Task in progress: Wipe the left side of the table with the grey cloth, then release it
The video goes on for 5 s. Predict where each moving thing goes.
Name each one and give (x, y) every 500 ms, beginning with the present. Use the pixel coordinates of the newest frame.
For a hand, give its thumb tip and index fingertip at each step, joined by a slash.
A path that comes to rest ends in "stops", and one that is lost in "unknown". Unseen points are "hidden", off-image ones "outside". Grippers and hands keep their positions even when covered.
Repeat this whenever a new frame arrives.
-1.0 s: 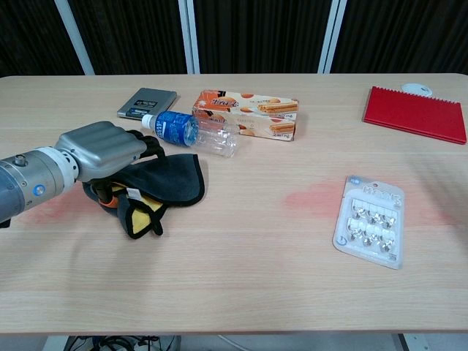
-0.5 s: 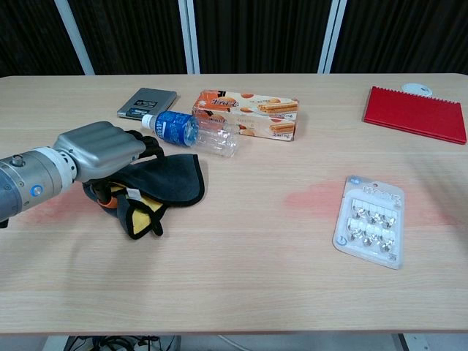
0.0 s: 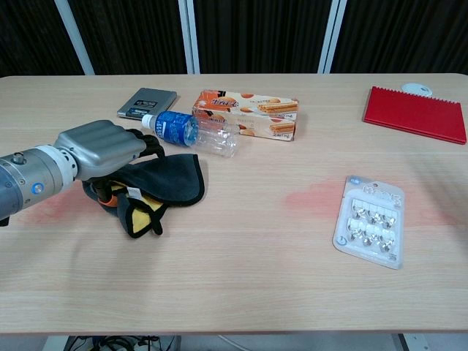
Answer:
grey and yellow cloth: (144, 189) (144, 189) (135, 181) (120, 184) (88, 186) (53, 175) (19, 165) (35, 172) (68, 180) (87, 184) (47, 172)
left robot hand: (118, 201)/(162, 159) (118, 204)/(159, 164) (124, 188)/(142, 168) (110, 189)/(127, 168) (79, 196)/(97, 174) (42, 182)/(60, 160) (9, 170)/(25, 151) (26, 180)/(41, 159) (59, 190)/(76, 167) (78, 193)/(96, 171) (39, 179)/(55, 157)

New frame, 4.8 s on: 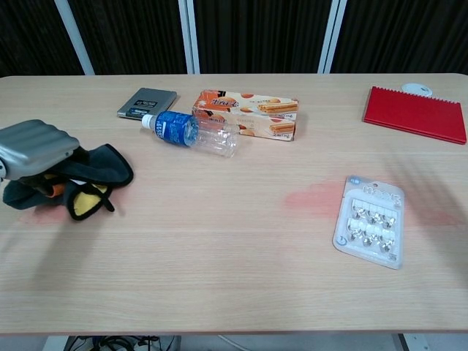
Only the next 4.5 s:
grey and yellow cloth: (72, 179) (11, 161) (36, 166) (83, 177) (117, 187) (79, 182) (44, 159) (110, 150) (140, 178) (145, 186)
left robot hand: (65, 188)/(82, 165) (0, 165)/(15, 146) (31, 174)/(46, 152) (79, 189)/(94, 166) (110, 203)/(125, 179) (72, 199)/(88, 175) (41, 164)/(54, 141) (106, 155)/(120, 131) (97, 174)/(129, 110) outside

